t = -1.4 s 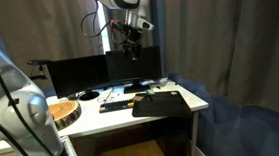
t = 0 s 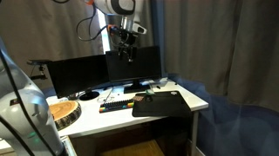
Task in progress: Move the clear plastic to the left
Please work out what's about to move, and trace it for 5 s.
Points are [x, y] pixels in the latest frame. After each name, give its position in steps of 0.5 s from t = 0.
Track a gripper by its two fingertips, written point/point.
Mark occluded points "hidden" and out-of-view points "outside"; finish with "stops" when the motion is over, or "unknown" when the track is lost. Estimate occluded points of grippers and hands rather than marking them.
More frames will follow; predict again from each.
clear greenish plastic wrapper: [150, 91] [150, 91] [150, 91] [150, 91] [150, 91] [150, 91] [150, 91] [149, 91] [149, 91] [147, 91] [134, 91]
gripper: [130, 65]/[122, 61] [129, 70]/[120, 67] [140, 73]/[132, 70] [146, 80]/[138, 75] [147, 81]/[139, 77] [147, 92]/[143, 86] [153, 94]/[151, 87] [154, 95]/[153, 89] [154, 94]/[154, 92] [151, 93]/[151, 93] [139, 87]/[139, 87]

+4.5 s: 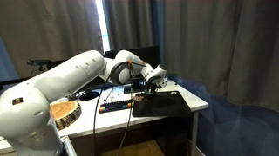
clear greenish plastic wrapper: [147, 91] [135, 91] [126, 90] [124, 90] [110, 87] [102, 87] [103, 89] [103, 91] [103, 93] stops
gripper: [152, 93]/[152, 93] [140, 87]/[140, 87] [128, 86]/[128, 86] [126, 86]/[126, 86] [109, 82]/[109, 82] [103, 79]/[103, 79] [103, 80]/[103, 80] [102, 82]/[102, 82] [104, 87]/[104, 85] [114, 88]/[110, 82] [117, 83]/[110, 78]

